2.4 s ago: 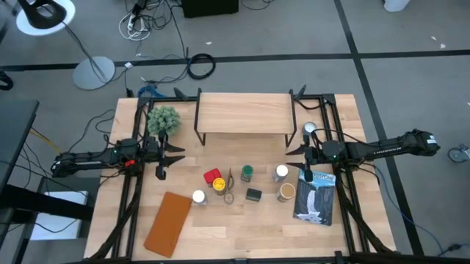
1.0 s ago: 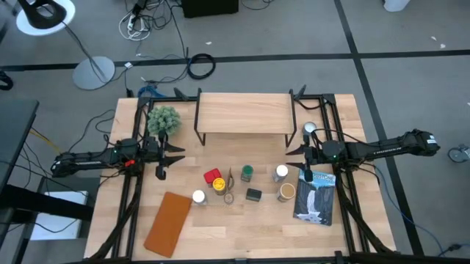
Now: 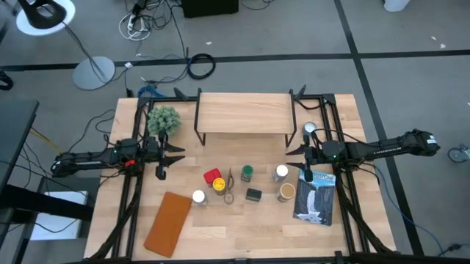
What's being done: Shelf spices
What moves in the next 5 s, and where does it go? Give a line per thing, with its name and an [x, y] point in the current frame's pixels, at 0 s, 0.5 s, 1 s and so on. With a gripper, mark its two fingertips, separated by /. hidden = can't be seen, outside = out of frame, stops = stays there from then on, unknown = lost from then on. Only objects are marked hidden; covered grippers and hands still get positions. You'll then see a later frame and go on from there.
robot's left gripper: [185, 151]/[185, 157] [182, 146]/[182, 153] [173, 139]/[172, 146] [172, 139]/[172, 145] [172, 139]/[172, 145] [172, 139]/[172, 145] [172, 138]/[171, 145] [167, 127]/[168, 132] [183, 124]/[185, 130] [204, 158]/[204, 165] [195, 181]/[194, 187]

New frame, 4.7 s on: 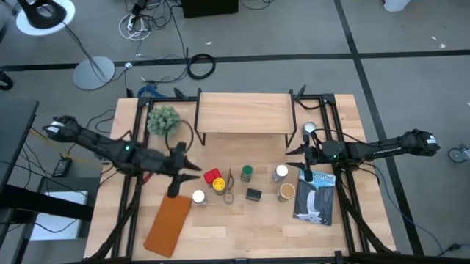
white-capped spice jar: [200, 198] [200, 198] [202, 198] [212, 199] [221, 201] stops
robot's left gripper: [202, 171]/[201, 178] [189, 185]/[188, 192] [185, 189]/[185, 196] [201, 200]/[202, 206] [215, 205]/[215, 211] [209, 198]/[208, 205] [219, 198]/[216, 205] [220, 192]/[218, 203] [222, 189]/[219, 203] [224, 191]/[220, 204] [227, 196]/[220, 207]

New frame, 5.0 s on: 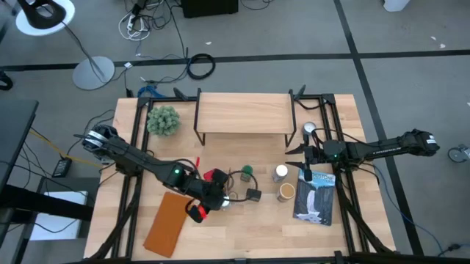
white-capped spice jar: [224, 202] hidden hidden hidden hidden [224, 125] [213, 92] [214, 95] [215, 98] stops
robot's left gripper: [227, 196]/[220, 207] [231, 197]/[223, 207] [230, 197]/[223, 206] [229, 197]/[223, 205] [230, 170]/[225, 180] [223, 116]/[222, 127] [212, 85]/[213, 94] [214, 90]/[215, 99] stops

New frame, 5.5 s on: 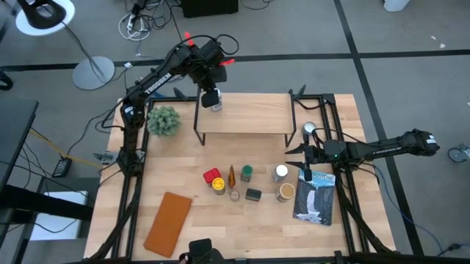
robot's left gripper: [215, 88]/[217, 99] [207, 87]/[210, 97] [210, 89]/[211, 100] [204, 84]/[206, 95] [226, 107]/[224, 118] [254, 141]/[253, 154] [239, 159]/[238, 171] [207, 152]/[207, 164] [197, 151]/[197, 162] stops

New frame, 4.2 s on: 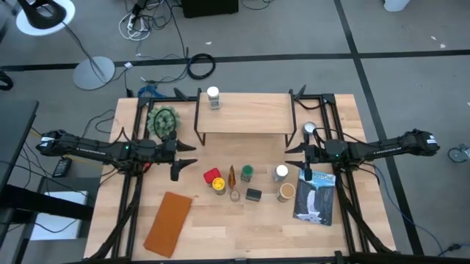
robot's right gripper: [285, 161]/[285, 153] [285, 161]/[285, 153] [284, 157]/[284, 149] [276, 150]/[276, 142] [252, 154]/[250, 146] [252, 165]/[247, 153] [253, 175]/[244, 165] [248, 175]/[244, 166] [246, 182]/[247, 168] [246, 179]/[246, 167] [247, 163]/[248, 152]

